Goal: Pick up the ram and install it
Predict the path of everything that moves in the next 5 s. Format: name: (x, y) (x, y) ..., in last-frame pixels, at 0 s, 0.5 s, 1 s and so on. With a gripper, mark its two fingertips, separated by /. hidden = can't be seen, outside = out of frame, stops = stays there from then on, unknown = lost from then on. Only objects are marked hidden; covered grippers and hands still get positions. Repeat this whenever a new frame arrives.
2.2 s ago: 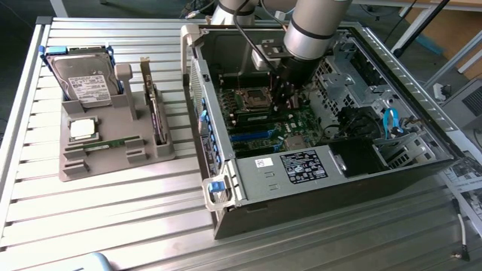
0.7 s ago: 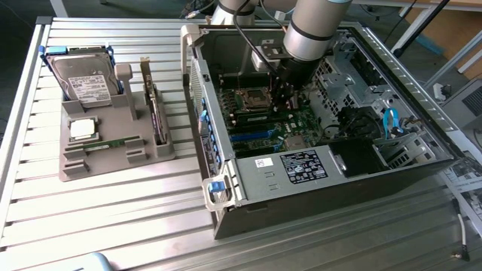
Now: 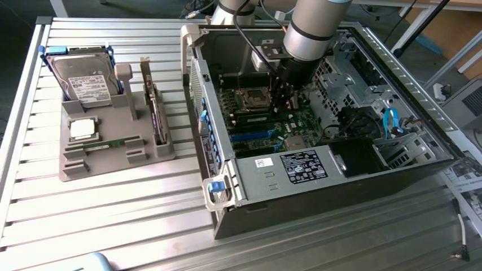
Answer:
gripper: (273, 113)/(274, 116) (273, 113)/(274, 116) (273, 112)/(274, 115) (274, 111)/(275, 114) (274, 109)/(276, 112) (276, 107)/(277, 110) (277, 104)/(278, 107) (278, 102)/(279, 105) (278, 101)/(280, 104) (279, 99)/(280, 103) (280, 97)/(282, 100)

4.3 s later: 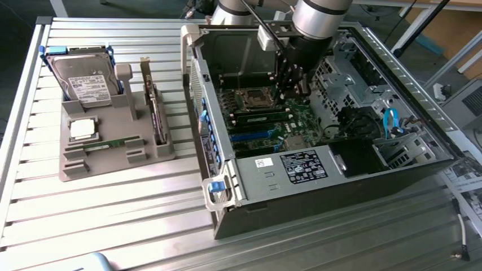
gripper: (279, 100)/(280, 103) (280, 98)/(281, 101) (281, 96)/(282, 99) (282, 93)/(283, 96) (283, 91)/(284, 94) (284, 89)/(285, 92) (285, 86)/(286, 89) (286, 83)/(288, 86) (287, 81)/(289, 84) stops

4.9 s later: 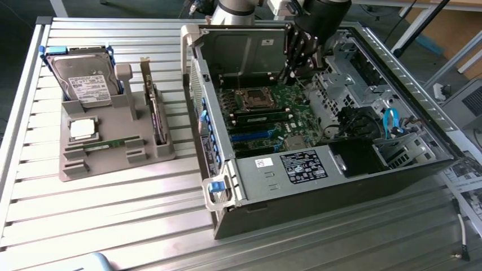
gripper: (288, 79)/(290, 83) (288, 79)/(290, 83) (289, 81)/(289, 81) (289, 81)/(289, 81) (289, 81)/(289, 81) (289, 81)/(289, 81) (291, 81)/(291, 81) (295, 81)/(295, 81) (299, 81)/(299, 81) (302, 81)/(302, 81) (305, 81)/(305, 81)

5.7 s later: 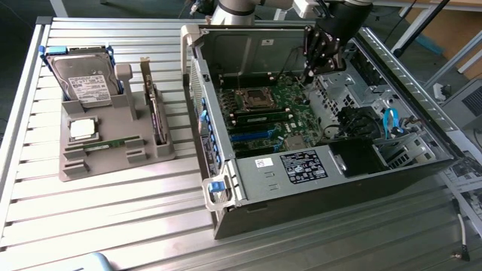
gripper: (307, 81)/(307, 81) (306, 82)/(306, 82) (305, 84)/(305, 85) (304, 87)/(304, 87) (303, 89)/(303, 89) (302, 91)/(302, 91) (301, 93)/(301, 94) (299, 96)/(299, 96) (298, 98)/(298, 98) stops

